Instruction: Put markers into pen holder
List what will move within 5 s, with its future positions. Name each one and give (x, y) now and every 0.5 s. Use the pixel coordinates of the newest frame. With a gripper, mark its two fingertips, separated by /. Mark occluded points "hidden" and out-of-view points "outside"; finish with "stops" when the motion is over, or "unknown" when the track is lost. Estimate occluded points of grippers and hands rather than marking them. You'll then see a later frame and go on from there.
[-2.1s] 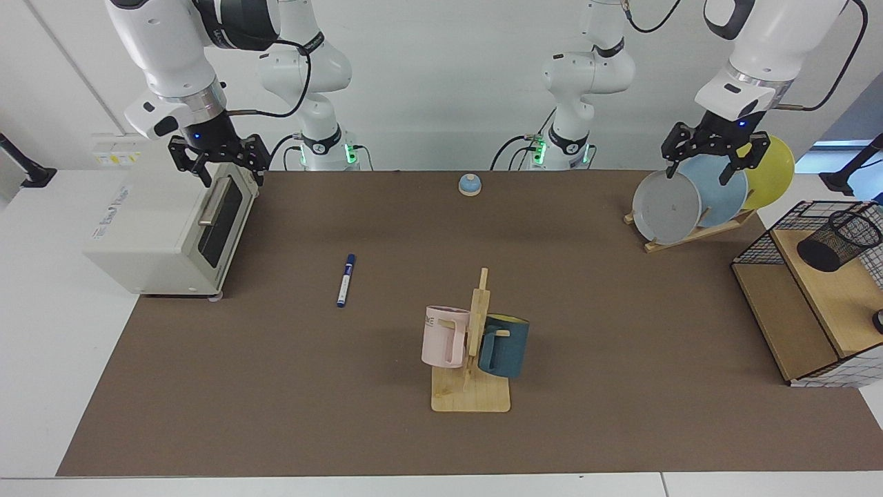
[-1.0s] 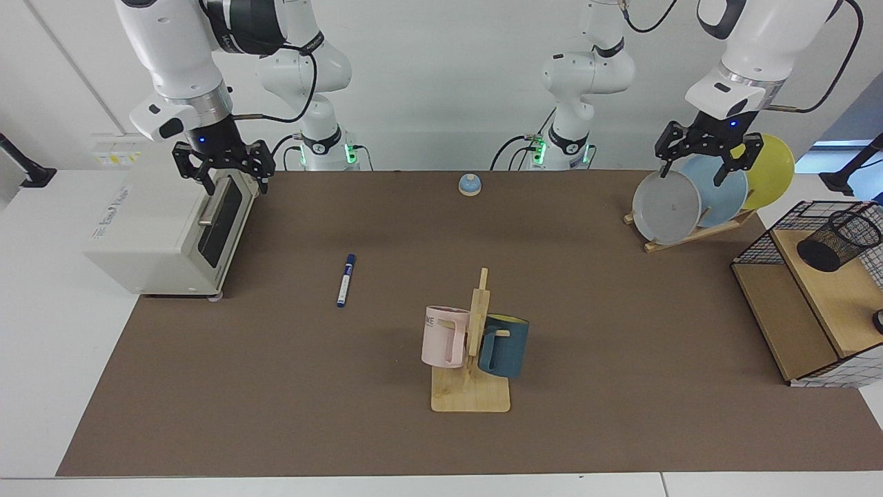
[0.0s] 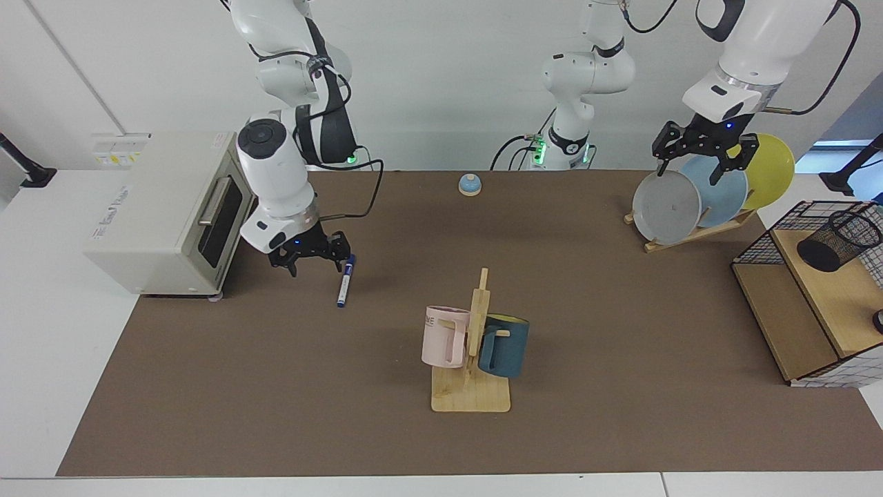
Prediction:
white marker with blue cap: (346, 280) (346, 280) (346, 280) (346, 280) (345, 281) (371, 272) (433, 245) (495, 214) (534, 198) (556, 191) (563, 189)
robot's left gripper: (661, 174)/(711, 182) (645, 174)/(694, 183) (630, 175)/(677, 180) (634, 176)/(681, 178) (629, 171)/(676, 184) (617, 165)/(659, 186) (613, 164)/(655, 186) (601, 162)/(641, 186) (600, 159)/(635, 188) (586, 158)/(606, 191) (579, 157)/(591, 189)
robot's right gripper: (295, 273)/(337, 269) (315, 284)/(354, 281) (324, 294)/(360, 295) (332, 297)/(350, 297) (339, 298)/(345, 299) (358, 290)/(364, 292) (416, 261)/(422, 264) (486, 226)/(491, 229) (515, 216)/(518, 220) (536, 210)/(539, 215) (543, 205)/(547, 209)

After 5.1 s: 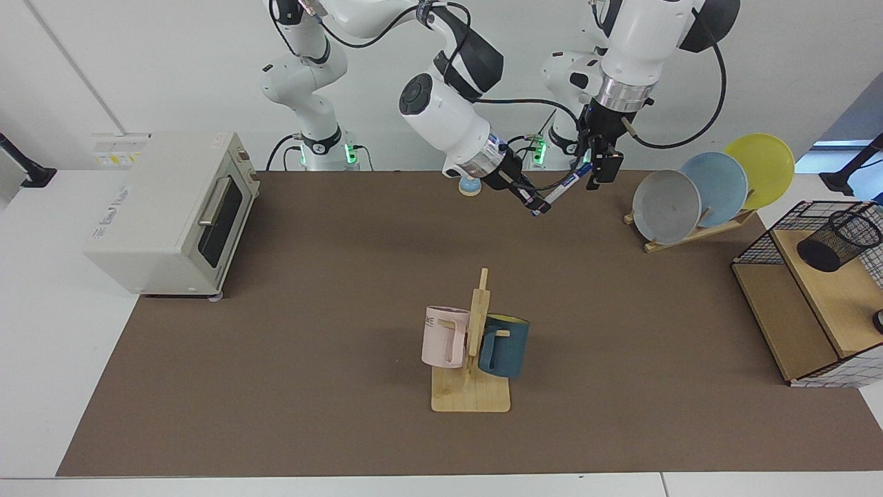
white marker with blue cap: (563, 189) (563, 189) (565, 189) (599, 195) (675, 196) (763, 193) (842, 192) (874, 208) hidden hidden (869, 227)
robot's left gripper: (579, 157)/(591, 189) (583, 173)/(585, 181) (585, 174)/(587, 181) (617, 177)/(620, 184) (706, 173)/(712, 179) (796, 161)/(804, 166) outside outside outside outside outside
robot's right gripper: (543, 205)/(547, 209) (543, 205)/(547, 209) (543, 202)/(550, 211) (535, 191)/(553, 215) (470, 234)/(497, 253) (349, 241)/(391, 246) (238, 197)/(288, 196) (214, 186)/(265, 183) stops

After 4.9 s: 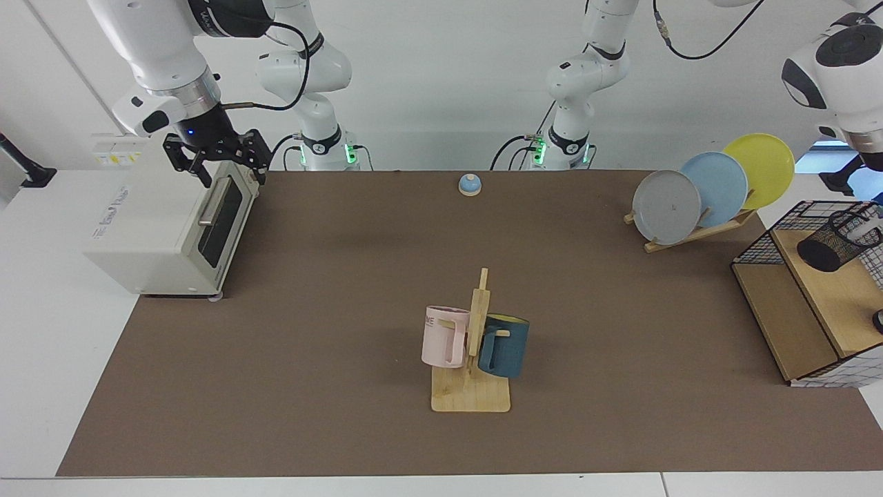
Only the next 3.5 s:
white marker with blue cap: (873, 222) (853, 244) stops
robot's left gripper: outside outside (870, 196)/(880, 232) (767, 212)/(789, 246) (679, 212)/(718, 239) (619, 216)/(665, 226) (629, 213)/(676, 218) (636, 199)/(683, 202)

